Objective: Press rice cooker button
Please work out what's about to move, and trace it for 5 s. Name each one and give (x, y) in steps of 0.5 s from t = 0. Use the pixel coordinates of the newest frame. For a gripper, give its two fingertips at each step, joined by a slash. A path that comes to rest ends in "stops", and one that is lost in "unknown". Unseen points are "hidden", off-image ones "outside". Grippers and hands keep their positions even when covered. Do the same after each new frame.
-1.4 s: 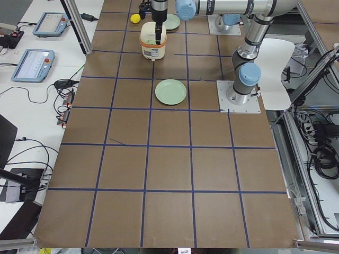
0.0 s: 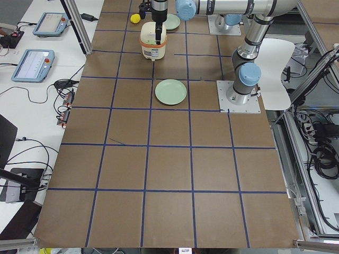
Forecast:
left gripper: (153, 12)/(153, 11) (152, 15)/(152, 14) (151, 18)/(151, 17) (151, 22)/(151, 21) (151, 24)/(151, 23) (151, 24)/(151, 23) (151, 25)/(151, 24) (151, 25)/(151, 24) (151, 25)/(151, 24) (151, 23)/(151, 22) (151, 19)/(151, 18)

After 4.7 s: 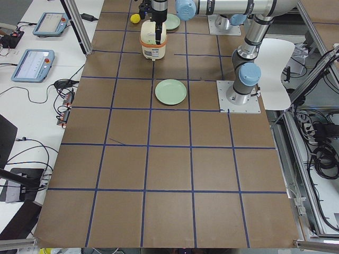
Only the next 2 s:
left gripper: (151, 22)/(151, 21) (151, 17)/(151, 16) (151, 13)/(151, 11) stops

